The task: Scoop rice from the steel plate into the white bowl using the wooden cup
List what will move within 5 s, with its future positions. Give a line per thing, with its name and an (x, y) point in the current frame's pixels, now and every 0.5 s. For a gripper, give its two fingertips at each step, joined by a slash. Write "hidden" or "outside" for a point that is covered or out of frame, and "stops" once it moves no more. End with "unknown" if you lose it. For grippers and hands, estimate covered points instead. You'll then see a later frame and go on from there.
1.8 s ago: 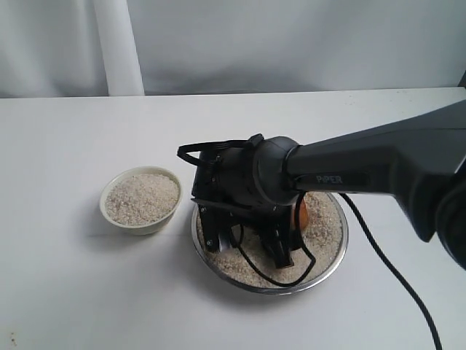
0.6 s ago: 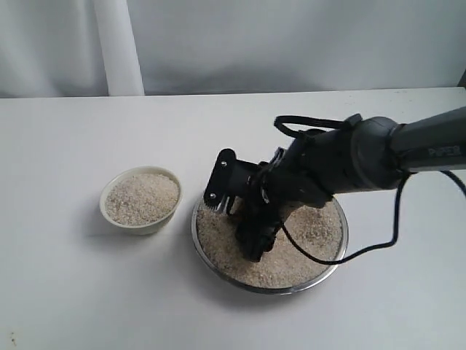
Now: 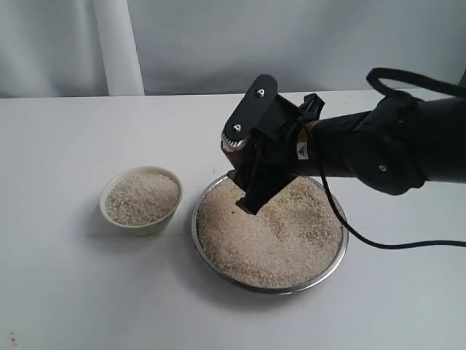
brown wooden cup: (250, 153) (196, 135) (164, 125) hidden hidden (167, 144) (168, 142) (168, 139) (170, 137) (160, 133) (151, 129)
robot's right gripper: (234, 175)/(261, 133) (176, 124)/(204, 81) (151, 155)/(163, 109) (165, 176)/(164, 130) (177, 171)/(168, 126) (179, 169)/(164, 123) (189, 167)/(170, 122) (184, 169)/(161, 127) (187, 158)/(160, 118) (178, 155)/(150, 116) (168, 148)/(137, 109)

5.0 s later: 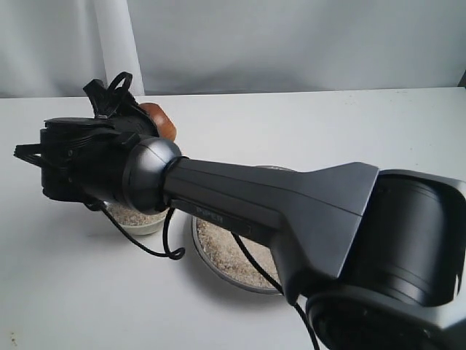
brown wooden cup: (151, 129) (173, 123) (165, 115) (160, 110) (158, 101) (184, 58) (300, 93) (427, 93) (445, 142) (420, 172) (395, 201)
robot's right gripper: (168, 148)/(137, 109) (188, 144)/(160, 105) (184, 133)/(151, 96) (177, 124)/(141, 88) (177, 126)/(142, 89) (163, 89)/(185, 35) (278, 106)/(314, 69) (394, 107)/(453, 89) (393, 154)/(451, 137) (365, 200)/(412, 187) (357, 207)/(402, 196)

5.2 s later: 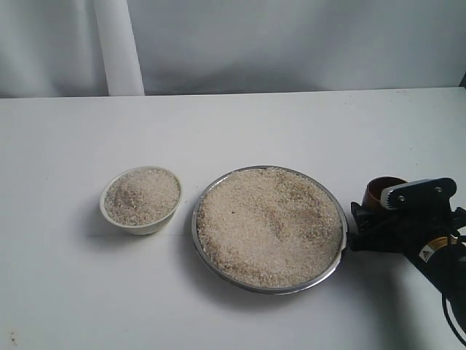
robot's right gripper: (356, 207)/(400, 196) (353, 194)/(409, 182) (393, 123)/(446, 110) outside outside outside outside outside outside outside outside

